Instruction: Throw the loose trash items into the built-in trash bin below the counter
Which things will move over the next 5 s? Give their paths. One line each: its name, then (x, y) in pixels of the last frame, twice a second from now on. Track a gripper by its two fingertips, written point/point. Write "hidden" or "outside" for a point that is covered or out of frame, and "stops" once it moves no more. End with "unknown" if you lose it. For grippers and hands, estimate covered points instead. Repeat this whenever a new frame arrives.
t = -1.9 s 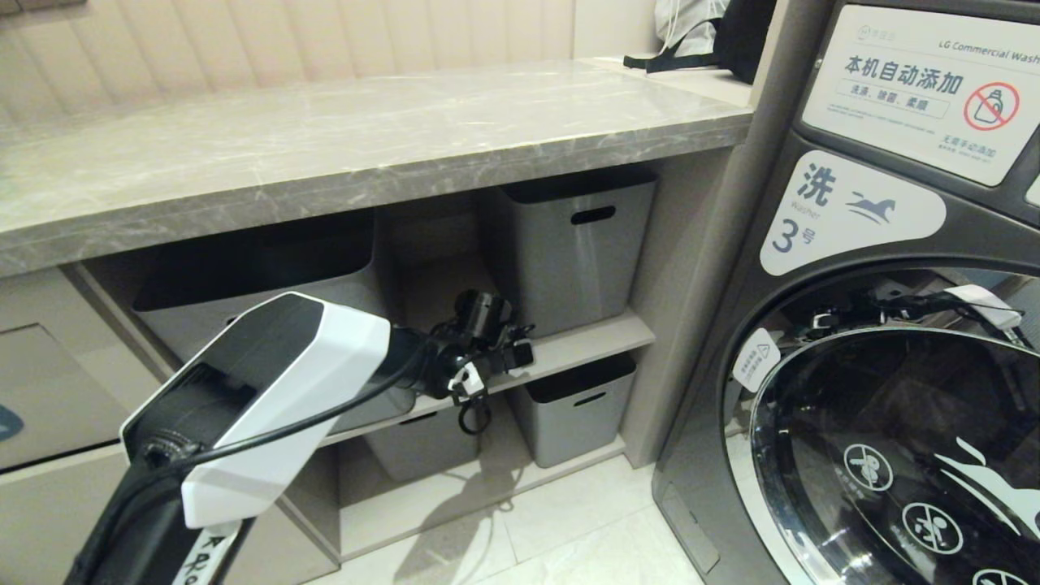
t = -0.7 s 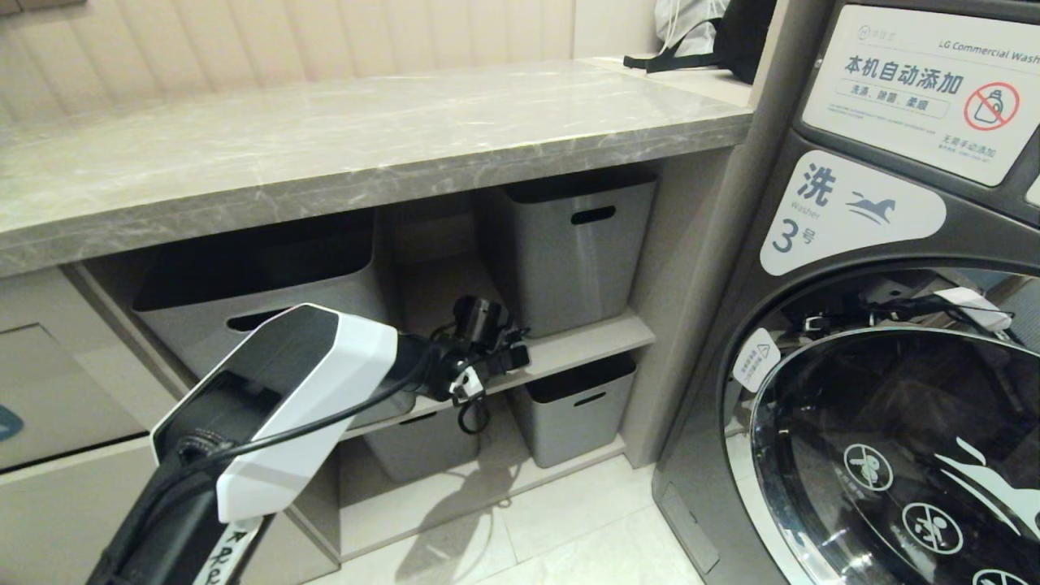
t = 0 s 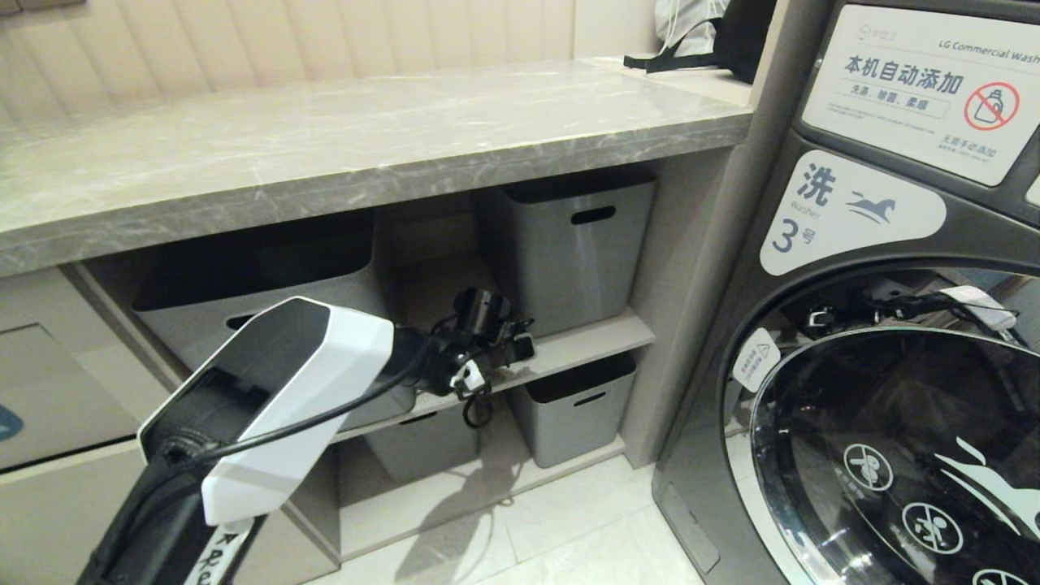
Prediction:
brown cardboard scrap: hidden hidden hidden (407, 431) (266, 431) (125, 432) (67, 438) (15, 444) (9, 445) (14, 444) (12, 427)
robot's left gripper: (480, 354)/(481, 356) (489, 337)/(490, 339) (461, 349)/(462, 351) (374, 418)/(376, 422) (212, 412)/(215, 414) (91, 452)/(96, 453) outside/(0, 491) outside outside outside/(3, 507) outside

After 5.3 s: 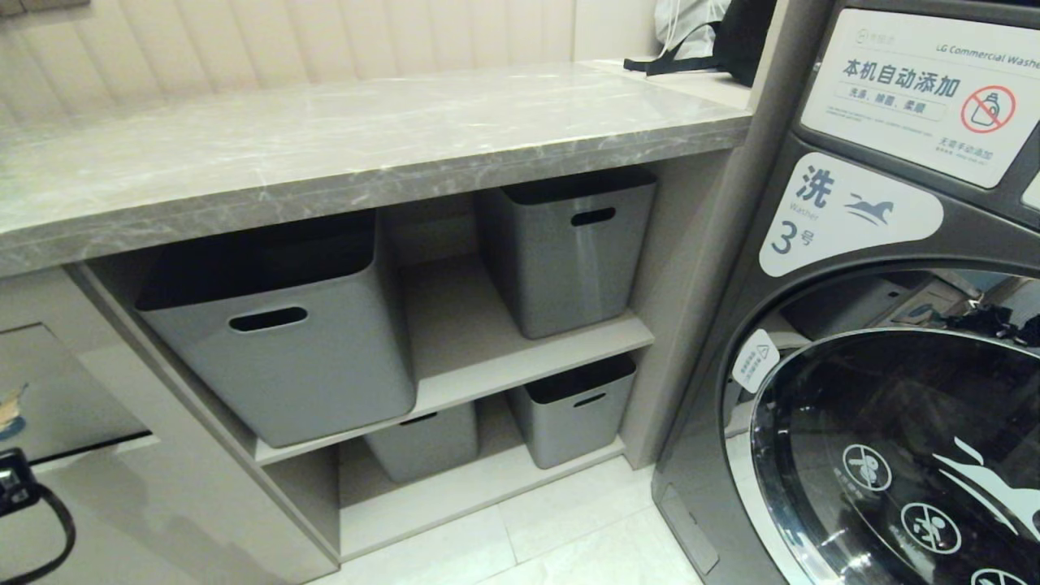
beige trash bin flap: (36, 395) (36, 393) (35, 391) (34, 389) (33, 386) (28, 376) (22, 365) (23, 366) (29, 376) (33, 388) (36, 394)
robot's left gripper: outside (3, 451)/(8, 450) (21, 435)/(25, 434) (12, 435)/(16, 434) (32, 439)/(36, 438) (44, 419)/(47, 418) (50, 402)/(54, 401) (39, 403)/(71, 397) (13, 407)/(91, 392) (14, 421)/(69, 410) (20, 434)/(24, 433)

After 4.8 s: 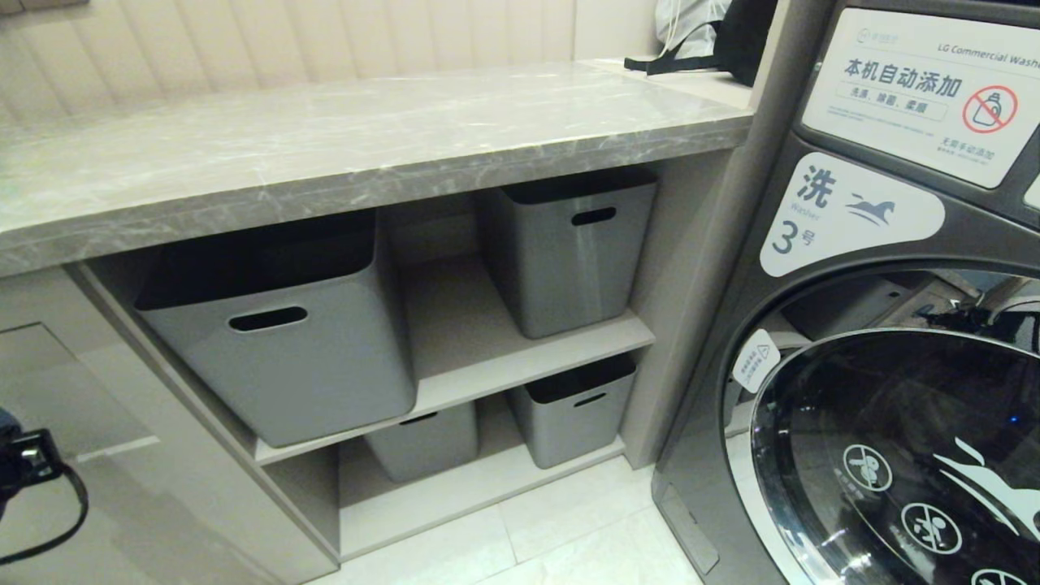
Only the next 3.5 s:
robot's left gripper: (29, 427)/(33, 426) (27, 437)/(31, 437) (83, 416)/(88, 416) (126, 493)/(130, 494) outside outside outside outside

